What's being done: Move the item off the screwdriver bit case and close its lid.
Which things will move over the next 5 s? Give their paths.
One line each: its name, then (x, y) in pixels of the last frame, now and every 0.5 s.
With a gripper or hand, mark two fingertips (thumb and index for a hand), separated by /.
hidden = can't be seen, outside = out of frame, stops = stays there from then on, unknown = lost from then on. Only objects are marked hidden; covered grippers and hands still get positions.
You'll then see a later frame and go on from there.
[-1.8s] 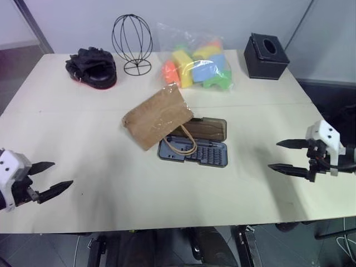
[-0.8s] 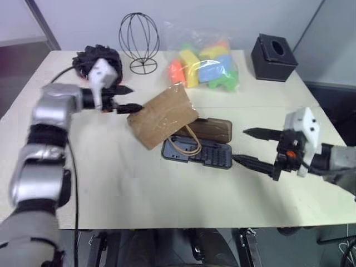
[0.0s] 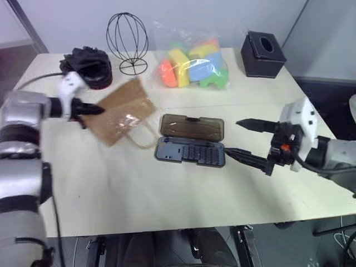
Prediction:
brown paper bag: (119, 113) (66, 143) (40, 159) (31, 166) (26, 169) (24, 170) (28, 166) (33, 161) stops
screwdriver bit case: (191, 140) (197, 141) (197, 140) (192, 139) (187, 137) (175, 148) (162, 169) (160, 175) stops
left gripper: (103, 109)/(106, 110) (49, 139)/(55, 143) (40, 131)/(54, 149) (94, 126)/(104, 154) (124, 133)/(129, 162) (125, 140)/(129, 168) (128, 165)/(129, 183) (132, 192)/(133, 193) (135, 190)/(135, 192) (135, 190)/(135, 192) (135, 187)/(136, 189)
right gripper: (235, 123)/(222, 149) (216, 120)/(207, 145) (217, 107)/(207, 128) (218, 108)/(209, 123) (214, 117)/(210, 124) (203, 127)/(202, 129) (186, 139)/(185, 141) (182, 141)/(181, 143) (180, 140)/(179, 142) (180, 140)/(179, 142) (181, 133)/(180, 146)

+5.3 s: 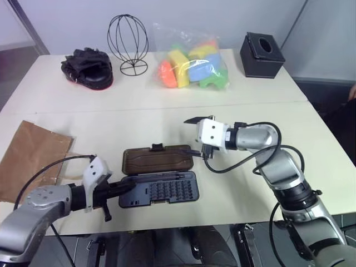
screwdriver bit case: (159, 176) (159, 175) (157, 172) (158, 172) (158, 169) (158, 169) (158, 171) (158, 171) (157, 171) stops
left gripper: (136, 183)/(136, 185) (130, 191)/(131, 193) (130, 193)/(130, 195) (132, 191)/(133, 193) (127, 181)/(128, 182) (110, 143)/(111, 145) (129, 157)/(129, 159) (131, 185)/(131, 187) (133, 191)/(133, 193) (134, 189)/(134, 191) (135, 188)/(135, 190)
right gripper: (184, 122)/(181, 151) (175, 135)/(172, 152) (178, 144)/(176, 146) (179, 143)/(178, 145) (180, 138)/(180, 140) (181, 138)/(181, 140) (181, 136)/(181, 139) (180, 134)/(180, 139) (177, 137)/(176, 147) (175, 142)/(174, 144) (175, 140)/(174, 142)
human hand: (354, 98)/(349, 101) (351, 99)/(346, 102) (333, 101)/(324, 107) (335, 101)/(326, 108) (336, 102)/(326, 109) (335, 104)/(326, 110) (335, 105)/(325, 111) (333, 105)/(324, 111) stops

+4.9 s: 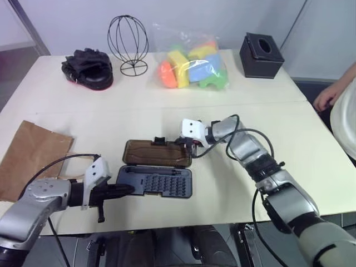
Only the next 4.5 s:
brown paper bag: (32, 162) (34, 160) stops
screwdriver bit case: (156, 169) (156, 166) (157, 167) (158, 168) (158, 174) (157, 183) stops
left gripper: (135, 188)/(135, 190) (136, 187)/(136, 190) (99, 144)/(99, 145) (126, 141)/(127, 143) (137, 155)/(138, 158) (140, 163)/(141, 165) (151, 151)/(151, 154) (162, 167)/(160, 169) (153, 161)/(151, 167) (125, 140)/(123, 161)
right gripper: (175, 141)/(174, 143) (175, 136)/(175, 138) (175, 137)/(175, 139) (176, 137)/(177, 145) (192, 142)/(192, 161) (187, 171)/(193, 187) (151, 197)/(163, 206) (155, 196)/(158, 202) (169, 193)/(170, 204) (220, 181)/(219, 212)
human hand: (331, 105)/(322, 111) (334, 106)/(324, 112) (333, 106)/(324, 112) (335, 107)/(326, 112) (337, 108)/(327, 113) (336, 108)/(326, 113) (338, 109)/(327, 114) (339, 110)/(329, 115) (340, 110)/(330, 114) (339, 105)/(329, 110)

